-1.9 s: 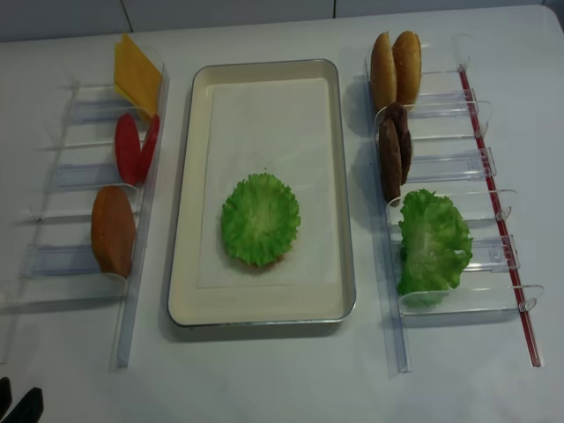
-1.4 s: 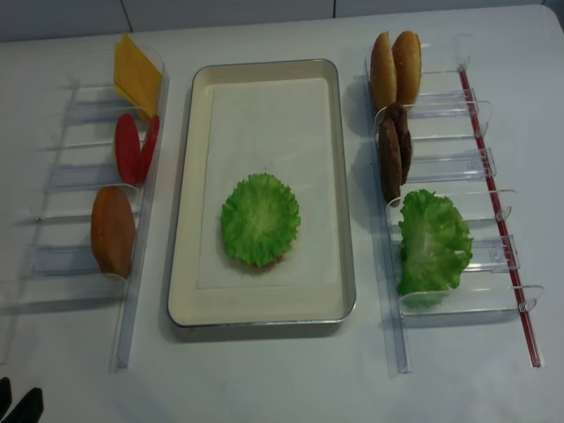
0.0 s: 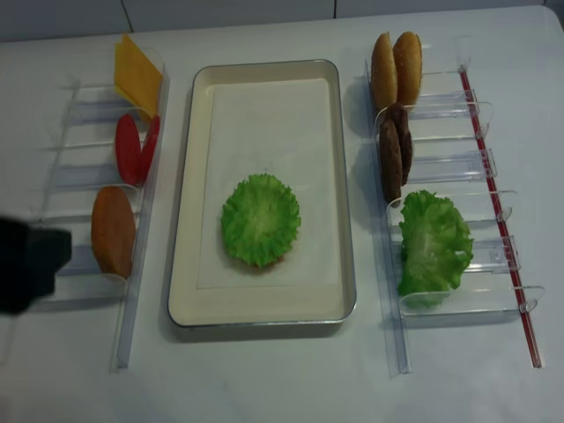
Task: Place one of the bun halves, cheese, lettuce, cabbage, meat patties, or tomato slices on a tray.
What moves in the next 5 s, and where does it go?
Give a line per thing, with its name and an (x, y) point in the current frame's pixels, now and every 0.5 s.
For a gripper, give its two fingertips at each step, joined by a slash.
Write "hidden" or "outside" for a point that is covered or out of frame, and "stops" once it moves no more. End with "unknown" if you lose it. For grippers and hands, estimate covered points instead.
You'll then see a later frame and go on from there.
red tomato slice: (149, 149) (149, 149) (149, 149) (149, 149) (148, 149) (150, 144) (161, 122) (172, 100) (205, 155) (243, 210) (260, 198)
black gripper: (49, 287)/(67, 258) (95, 221)/(114, 209) (140, 154)/(161, 160) (143, 155)/(160, 159) (145, 155)/(158, 159) (149, 151)/(158, 154) (158, 128)/(166, 129) (167, 104)/(174, 104) (197, 159)/(205, 156) (233, 214)/(242, 209) (251, 203)/(258, 198)

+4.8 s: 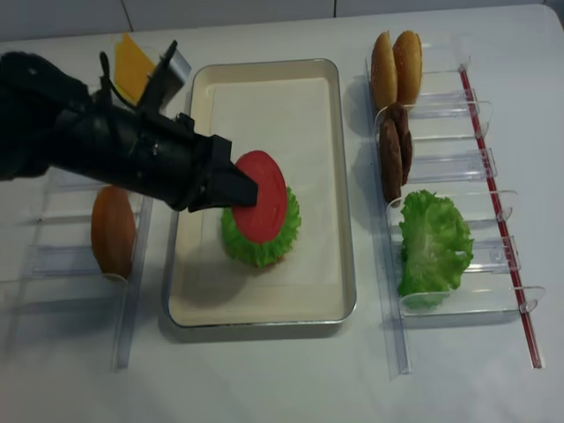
red tomato slice: (258, 197) (262, 200) (265, 206) (266, 212) (265, 215) (262, 217) stops
black gripper: (249, 202)/(256, 197) (253, 205)/(260, 199) (256, 211)/(263, 205) (257, 218)/(264, 212) (255, 220)/(263, 213) (245, 222)/(257, 213) (230, 222)/(245, 214) (213, 199)/(231, 194) (156, 182)/(178, 178) (78, 173)/(106, 171) (7, 272)/(40, 259)

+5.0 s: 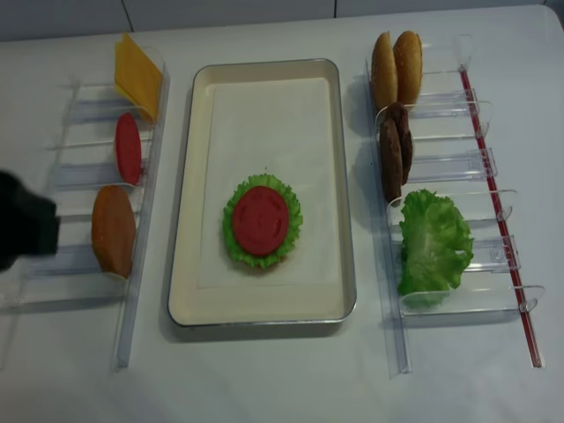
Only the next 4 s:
black gripper: (7, 266)/(42, 253) (1, 342)/(12, 329) (0, 395)/(11, 399) (5, 383)/(37, 394) (4, 380)/(36, 391) (1, 381)/(30, 387) stops

